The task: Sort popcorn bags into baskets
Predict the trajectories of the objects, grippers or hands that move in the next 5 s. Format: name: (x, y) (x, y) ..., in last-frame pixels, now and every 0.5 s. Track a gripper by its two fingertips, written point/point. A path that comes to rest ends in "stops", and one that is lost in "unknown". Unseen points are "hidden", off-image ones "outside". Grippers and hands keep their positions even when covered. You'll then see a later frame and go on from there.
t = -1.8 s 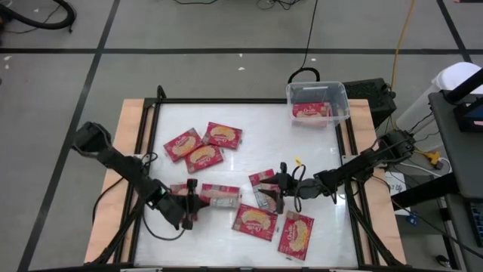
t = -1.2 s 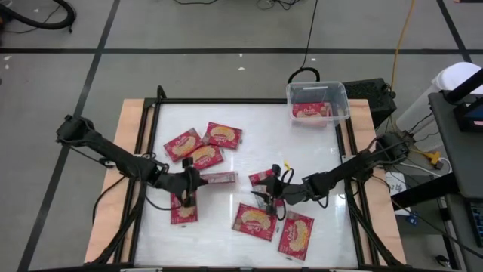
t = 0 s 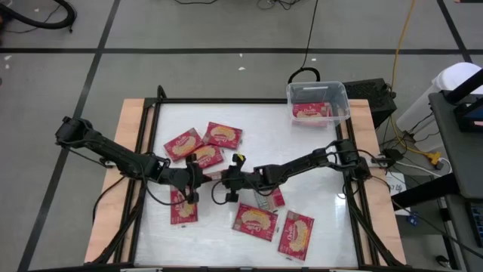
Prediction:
red popcorn bag: (220, 176) (223, 177) (226, 178) (236, 174) (233, 179) (227, 176) (221, 173) (214, 170) (219, 171) (222, 173) (225, 175)
robot's left gripper: (212, 180)/(212, 180) (208, 159)/(210, 167) (200, 149)/(203, 156) (205, 163)/(205, 172) (214, 166)/(213, 185) (222, 177)/(222, 187) (223, 180)/(223, 181) (210, 174)/(210, 175) (199, 167)/(199, 168) (203, 174)/(203, 175) (206, 175)/(206, 176)
robot's right gripper: (220, 176)/(221, 172) (225, 171)/(225, 171) (237, 176)/(237, 176) (247, 173)/(248, 172) (241, 177)/(241, 176) (231, 177)/(231, 177) (232, 172)/(233, 169) (245, 169)/(247, 163) (240, 167)/(242, 159) (231, 174)/(233, 167) (229, 177)/(231, 168)

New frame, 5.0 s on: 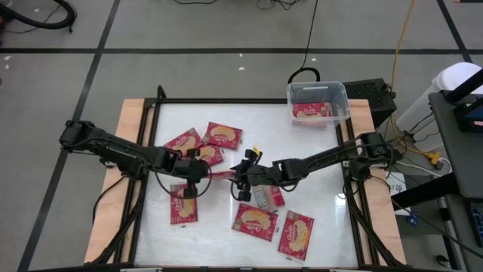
red popcorn bag: (225, 175) (226, 173) (235, 166) (266, 119) (299, 94) (318, 91) (310, 104) (310, 106) (310, 109) stops
robot's left gripper: (206, 175)/(206, 176) (211, 169)/(211, 172) (210, 151)/(212, 162) (225, 154)/(227, 163) (239, 163)/(239, 173) (241, 166)/(241, 175) (241, 166)/(241, 175) (241, 168)/(241, 177) (241, 168)/(241, 177) (235, 159)/(236, 168) (210, 153)/(213, 160)
robot's right gripper: (229, 177)/(231, 168) (232, 174)/(232, 173) (245, 165)/(245, 164) (277, 119)/(278, 118) (305, 94)/(306, 94) (319, 89)/(319, 89) (312, 101)/(312, 101) (311, 104)/(314, 103) (317, 99)/(322, 97) (308, 99)/(312, 96) (286, 130)/(289, 126)

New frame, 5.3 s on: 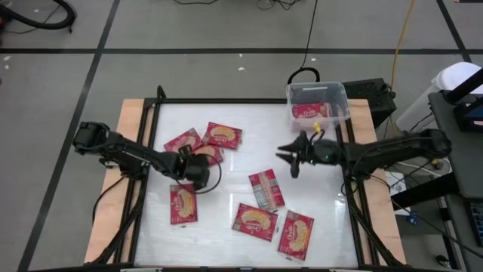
red popcorn bag: (183, 203) (183, 203) (183, 203) (183, 203) (191, 200) (203, 193) (208, 181) (211, 165) (213, 162) (220, 162) (241, 156)
robot's left gripper: (200, 161)/(203, 169) (175, 177)/(179, 184) (167, 200)/(173, 205) (168, 219)/(176, 225) (176, 213)/(179, 218) (182, 188)/(182, 188) (193, 165)/(193, 165) (198, 151)/(198, 151) (200, 152)/(200, 152) (198, 152)/(201, 158) (198, 151)/(201, 160)
robot's right gripper: (275, 154)/(277, 149) (268, 180)/(269, 175) (268, 190)/(268, 184) (267, 190)/(268, 184) (267, 186)/(267, 180) (258, 178)/(260, 173) (236, 176)/(238, 170) (221, 171)/(225, 161) (218, 166)/(219, 163) (227, 164)/(227, 163) (250, 158)/(250, 158)

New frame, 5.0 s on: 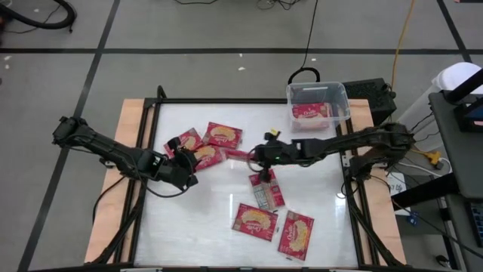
red popcorn bag: (241, 156) (263, 146) (282, 128) (304, 106) (317, 97) (314, 102) (312, 107) stops
robot's left gripper: (198, 151)/(201, 160) (208, 153)/(211, 161) (209, 149)/(213, 157) (210, 146)/(214, 154) (210, 147)/(214, 155) (210, 147)/(214, 155) (210, 147)/(214, 155) (210, 147)/(214, 155) (210, 147)/(214, 155) (204, 148)/(208, 156) (200, 164)/(202, 172)
robot's right gripper: (250, 158)/(250, 158) (271, 148)/(271, 147) (292, 133)/(292, 133) (316, 99)/(316, 98) (320, 101)/(320, 101) (317, 109)/(318, 109) (316, 111)/(317, 110) (319, 109)/(322, 105) (312, 99)/(316, 94) (286, 124)/(288, 117) (276, 158)/(277, 151)

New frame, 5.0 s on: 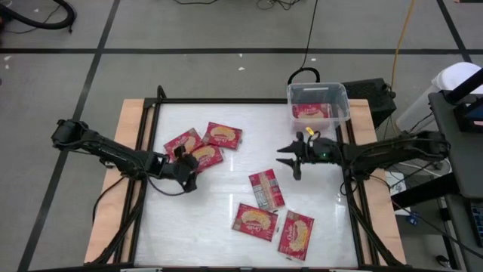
red popcorn bag: (204, 157) (204, 157) (206, 159) (218, 167) (231, 168) (237, 167) (239, 164) (241, 161) (247, 164) (253, 168) (253, 179)
robot's left gripper: (200, 164)/(202, 172) (194, 166)/(196, 174) (195, 165)/(196, 168) (209, 176)/(209, 176) (222, 171)/(221, 171) (226, 174)/(225, 174) (228, 168)/(227, 169) (229, 160)/(227, 161) (227, 143)/(228, 153) (232, 162)/(234, 173) (236, 177)/(237, 189)
robot's right gripper: (276, 158)/(277, 151) (270, 173)/(271, 166) (258, 183)/(259, 175) (243, 182)/(245, 175) (239, 164)/(240, 158) (239, 145)/(239, 135) (234, 158)/(232, 148) (236, 160)/(235, 159) (253, 155)/(253, 154) (259, 160)/(259, 159) (259, 177)/(259, 176)

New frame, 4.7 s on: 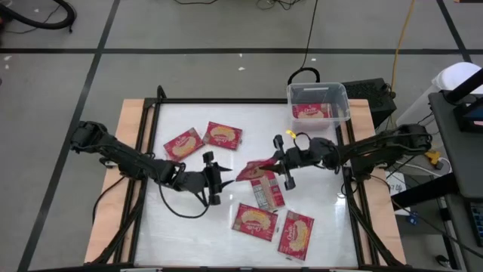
red popcorn bag: (256, 170) (251, 184) (249, 184) (242, 177) (235, 169) (227, 160) (226, 158) (228, 158) (237, 152) (256, 136) (290, 100)
robot's left gripper: (232, 171)/(234, 181) (235, 182)/(235, 192) (231, 188)/(231, 189) (226, 175)/(226, 176) (209, 161)/(209, 163) (211, 161)/(211, 162) (212, 158)/(212, 159) (212, 157)/(212, 159) (212, 147)/(215, 157) (212, 142)/(216, 153) (214, 143)/(219, 154)
robot's right gripper: (259, 166)/(259, 166) (260, 181)/(260, 181) (257, 183)/(257, 183) (250, 173)/(252, 167) (259, 162)/(262, 155) (246, 158)/(248, 150) (237, 159)/(238, 150) (237, 156)/(237, 155) (243, 154)/(243, 154) (267, 134)/(267, 134) (306, 99)/(306, 99)

